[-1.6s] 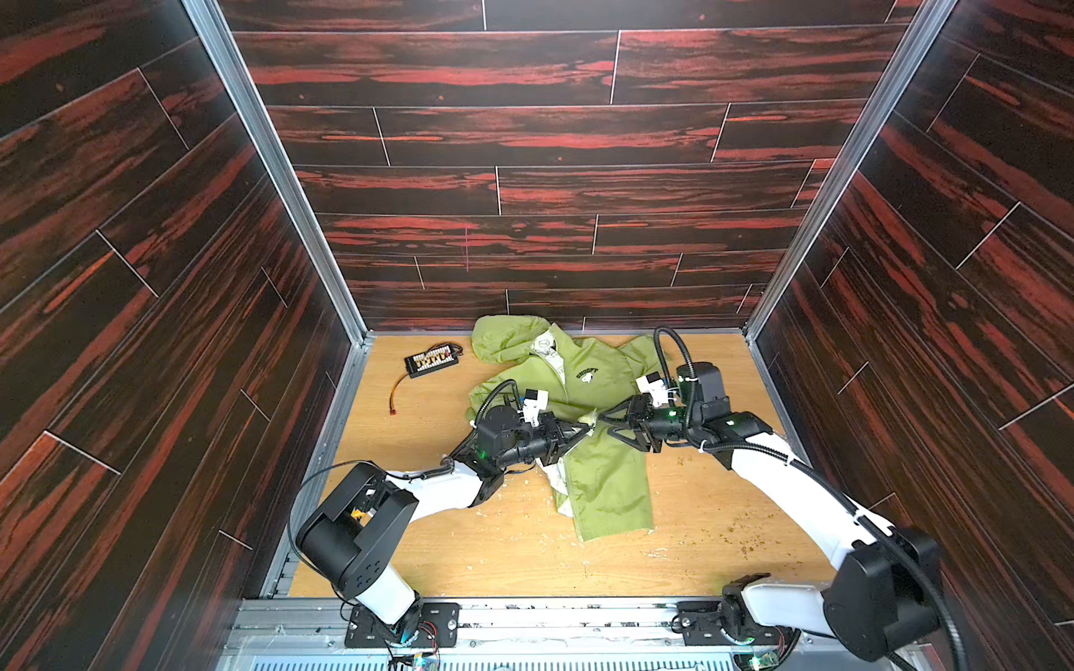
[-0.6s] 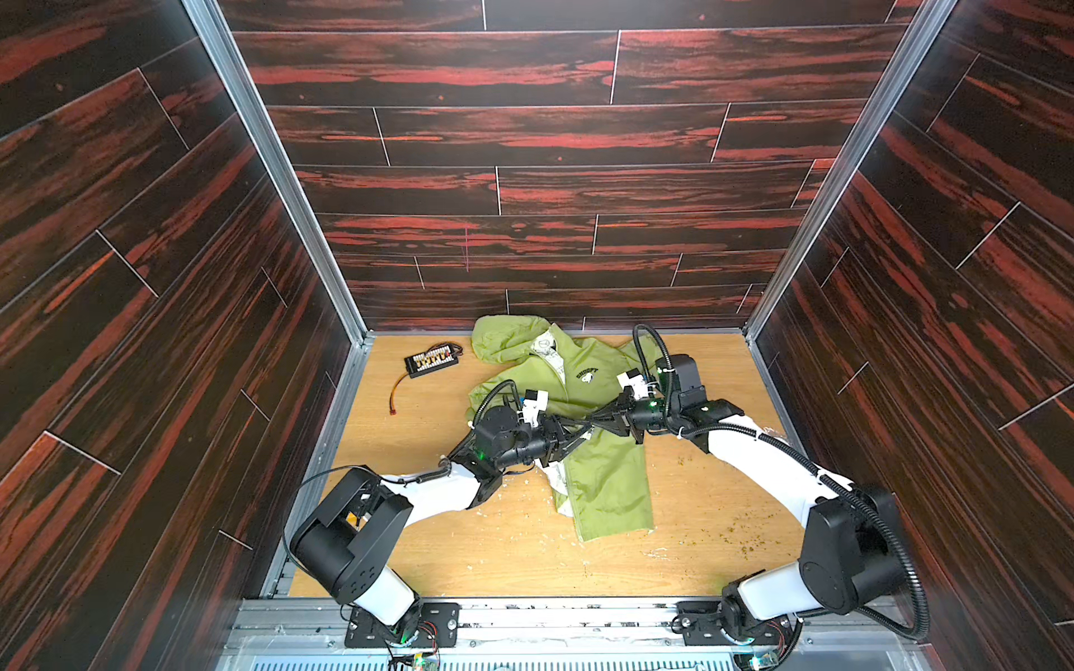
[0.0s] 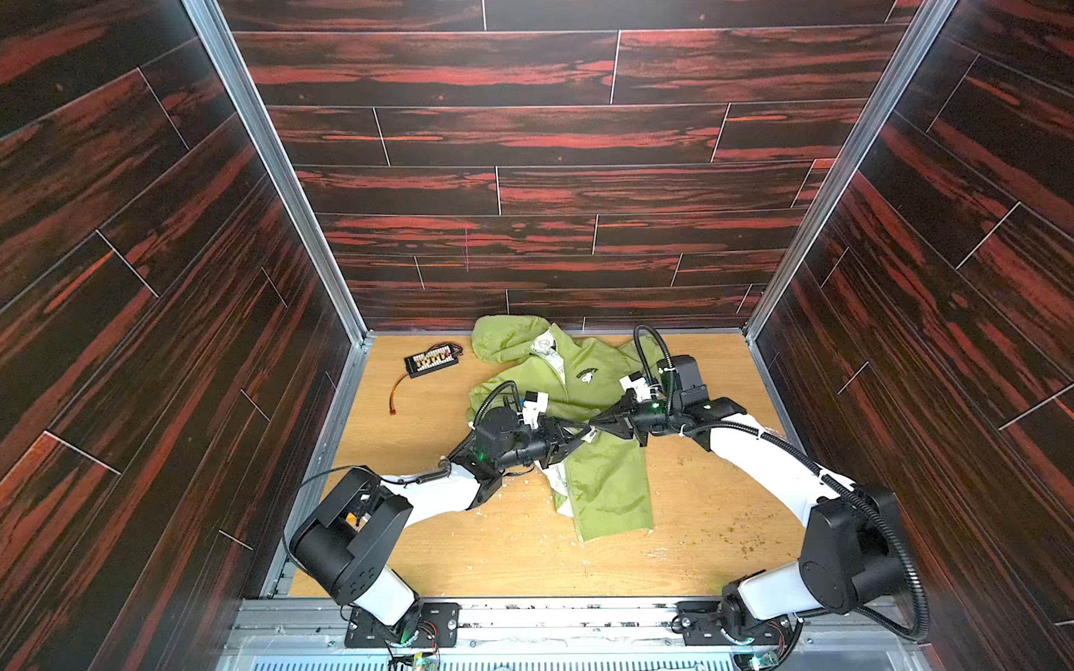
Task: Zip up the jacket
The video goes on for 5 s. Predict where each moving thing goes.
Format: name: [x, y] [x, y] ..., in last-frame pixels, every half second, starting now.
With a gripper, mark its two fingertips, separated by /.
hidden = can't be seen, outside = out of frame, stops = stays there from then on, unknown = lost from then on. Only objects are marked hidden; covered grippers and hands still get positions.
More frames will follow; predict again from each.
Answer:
robot's left gripper: [587, 435]/[590, 429] [586, 437]/[589, 431] [589, 435]/[590, 432] [592, 431]/[593, 429] [595, 429]/[596, 428] [599, 426]/[599, 426] [574, 430]/[575, 430] [552, 453]/[552, 452] stops
robot's right gripper: [591, 422]/[591, 423] [592, 423]/[592, 424] [592, 423]/[593, 423] [594, 422]/[595, 422] [598, 420]/[598, 421] [603, 412]/[611, 427] [623, 478]/[633, 492] [630, 541]/[643, 560] [592, 533]/[605, 548] [568, 523]/[577, 532] [582, 521]/[583, 522]

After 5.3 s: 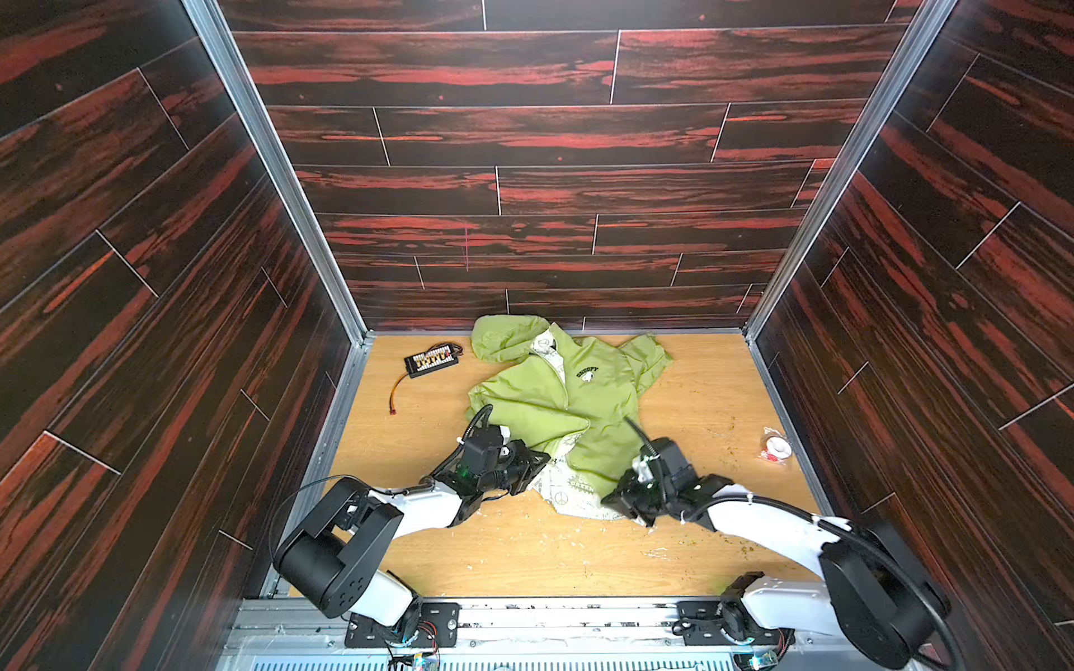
robot's left gripper: [549, 459]/[549, 458] [549, 459]/[550, 458] [562, 463]/[562, 462] [573, 475]/[574, 474] [579, 478]/[579, 477] [582, 483]/[582, 483] [586, 487]/[587, 486] [582, 509]/[582, 508] [599, 504]/[600, 504] [609, 495]/[610, 495] [606, 491]/[606, 490]
robot's right gripper: [603, 503]/[603, 503] [649, 432]/[649, 433] [595, 431]/[595, 432] [580, 481]/[583, 484] [584, 490]/[595, 508] [586, 501]/[596, 521] [589, 504]/[596, 524] [595, 502]/[601, 522] [604, 504]/[609, 525] [608, 498]/[612, 520] [604, 487]/[604, 506]

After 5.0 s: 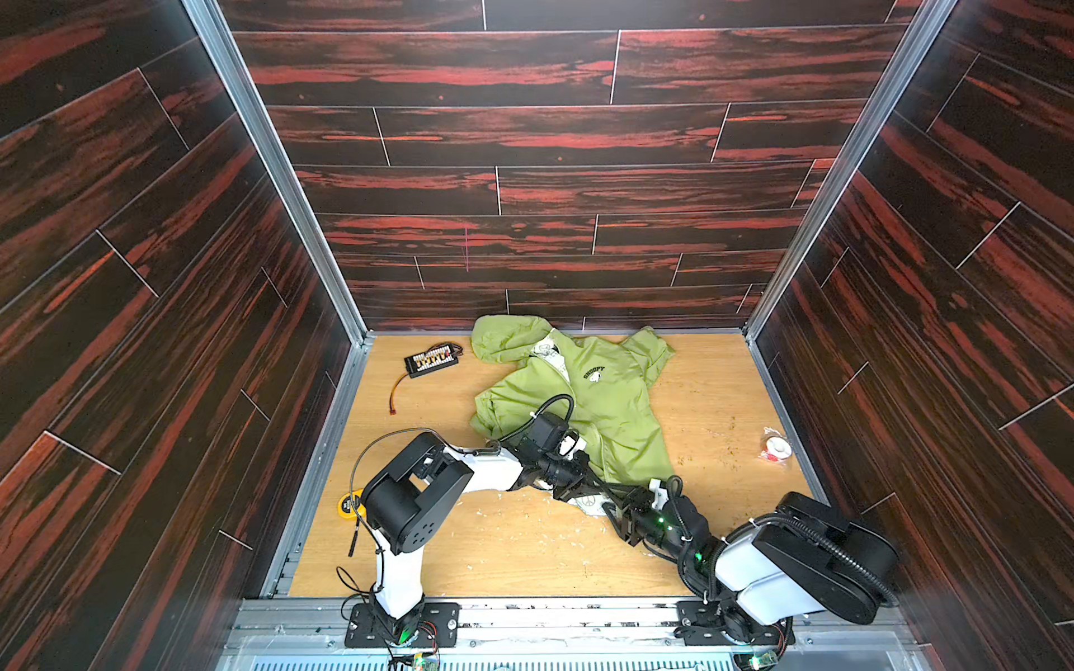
green jacket: [581, 411] [581, 411] [581, 411] [581, 411] [580, 411] [578, 411] [576, 410] [571, 390] [573, 396] stops
robot's left gripper: [607, 492]/[607, 491] [610, 493]/[610, 493] [608, 494]/[608, 494] [606, 494]/[607, 494] [604, 496]/[604, 495] [599, 497]/[600, 496] [584, 484]/[585, 484] [577, 354]/[577, 353] [555, 407]/[556, 407] [560, 418]/[561, 417] [550, 443]/[551, 442]
robot's right gripper: [604, 487]/[604, 505] [615, 490]/[616, 510] [623, 496]/[625, 513] [622, 497]/[623, 505] [626, 510]/[627, 513] [618, 512]/[618, 512] [598, 484]/[599, 484] [636, 343]/[636, 344] [623, 387]/[624, 387] [607, 414]/[607, 414] [582, 471]/[582, 471]

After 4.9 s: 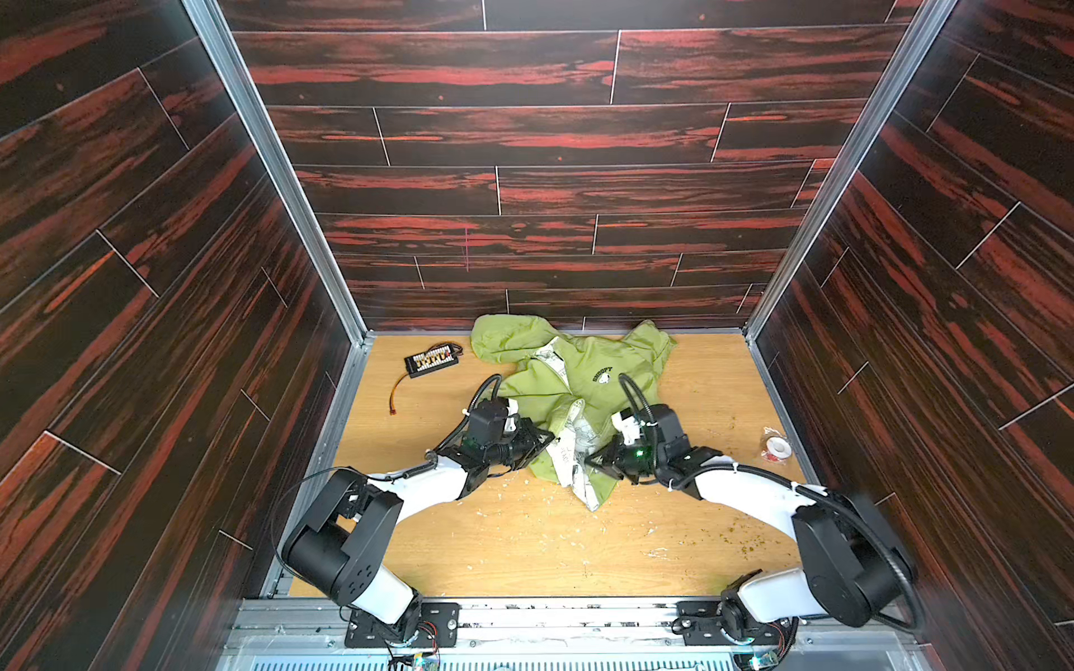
robot's left gripper: [553, 437]/[554, 437] [549, 446]/[549, 445] [550, 446]/[551, 446] [556, 446]/[556, 446] [562, 442]/[563, 442] [564, 444]/[564, 444] [565, 443]/[566, 442] [566, 442]/[566, 441] [571, 434]/[571, 434] [584, 376]/[585, 375] [577, 375]/[578, 375]
robot's right gripper: [586, 461]/[586, 461] [581, 486]/[585, 490] [584, 486]/[591, 491] [596, 489]/[605, 492] [596, 500]/[610, 505] [597, 498]/[605, 500] [595, 500]/[602, 502] [599, 500]/[601, 501] [600, 490]/[601, 491] [613, 416]/[613, 416] [619, 392]/[619, 392]

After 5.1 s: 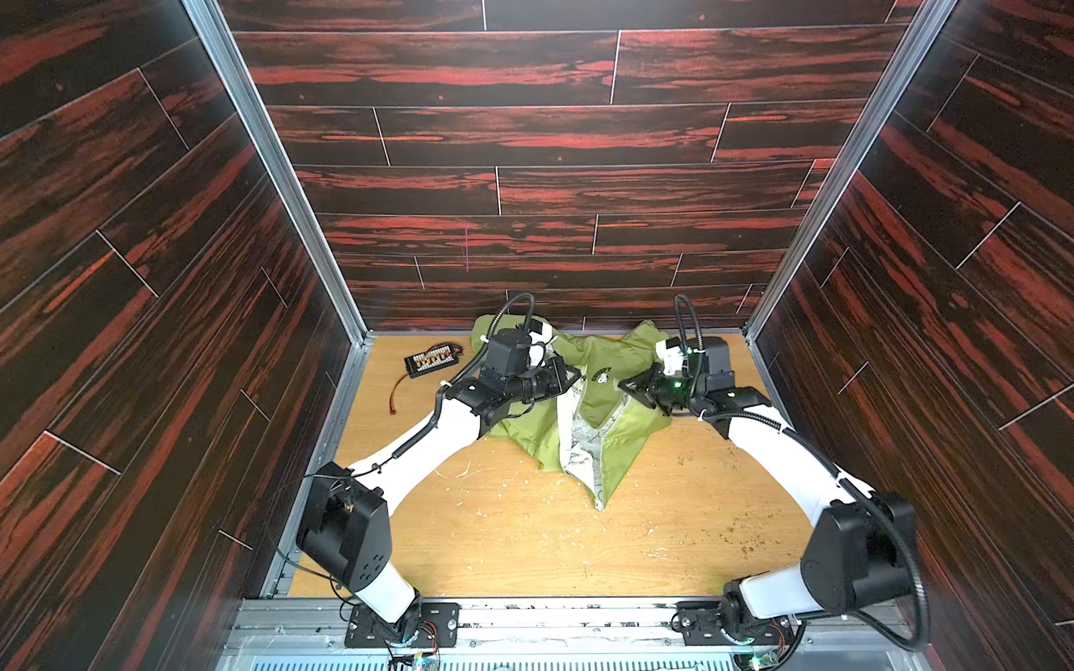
robot's left gripper: [578, 373]/[579, 373] [584, 347]/[584, 346] [587, 328]/[587, 328] stops
robot's right gripper: [620, 385]/[620, 385] [614, 358]/[614, 358] [616, 332]/[616, 333] [610, 318]/[610, 318] [606, 318]/[606, 318] stops

